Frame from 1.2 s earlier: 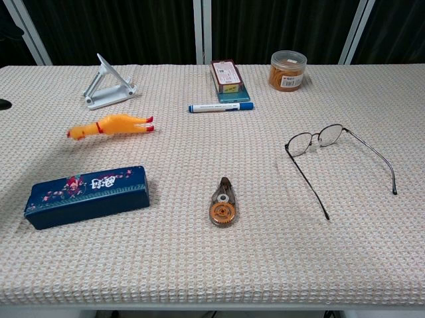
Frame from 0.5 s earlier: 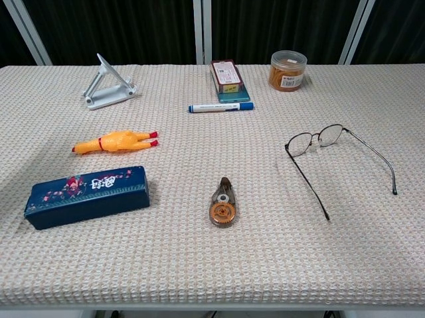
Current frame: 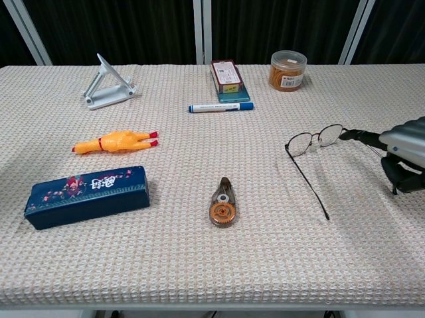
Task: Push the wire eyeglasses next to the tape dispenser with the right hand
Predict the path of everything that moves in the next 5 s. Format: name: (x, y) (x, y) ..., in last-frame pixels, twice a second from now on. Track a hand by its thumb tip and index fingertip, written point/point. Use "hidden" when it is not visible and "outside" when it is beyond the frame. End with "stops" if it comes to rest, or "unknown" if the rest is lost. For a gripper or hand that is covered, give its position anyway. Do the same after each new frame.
wire eyeglasses: (334, 158) (333, 156) (314, 134) (300, 118) (304, 120) (307, 122) (304, 124) (289, 128) (276, 130) (274, 130) (272, 131)
right robot hand: (417, 185)/(341, 137) (387, 181)/(318, 143) (366, 168)/(303, 134) (373, 159)/(306, 122) outside outside (410, 131)/(357, 92) (379, 140)/(317, 106) (369, 136)/(306, 103) (365, 126)/(301, 92) (359, 124)/(292, 89)

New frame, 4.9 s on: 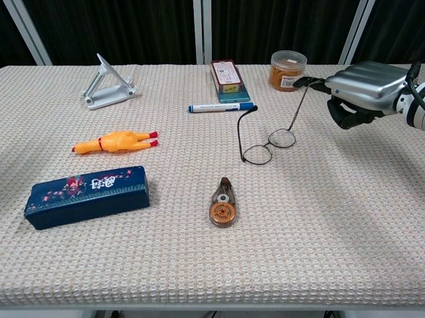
wire eyeglasses: (273, 130) (267, 136) (263, 138) (263, 139) (263, 139) (263, 139) (263, 139) (263, 139) (266, 138) (268, 140) (268, 144)
right robot hand: (360, 119)/(294, 85) (353, 139)/(284, 107) (335, 152)/(270, 124) (347, 128)/(279, 94) (356, 99)/(262, 40) (321, 160)/(217, 110) (284, 193)/(201, 149) (282, 191)/(209, 145) (292, 177)/(229, 131) (306, 168)/(248, 124) (322, 167)/(264, 121)

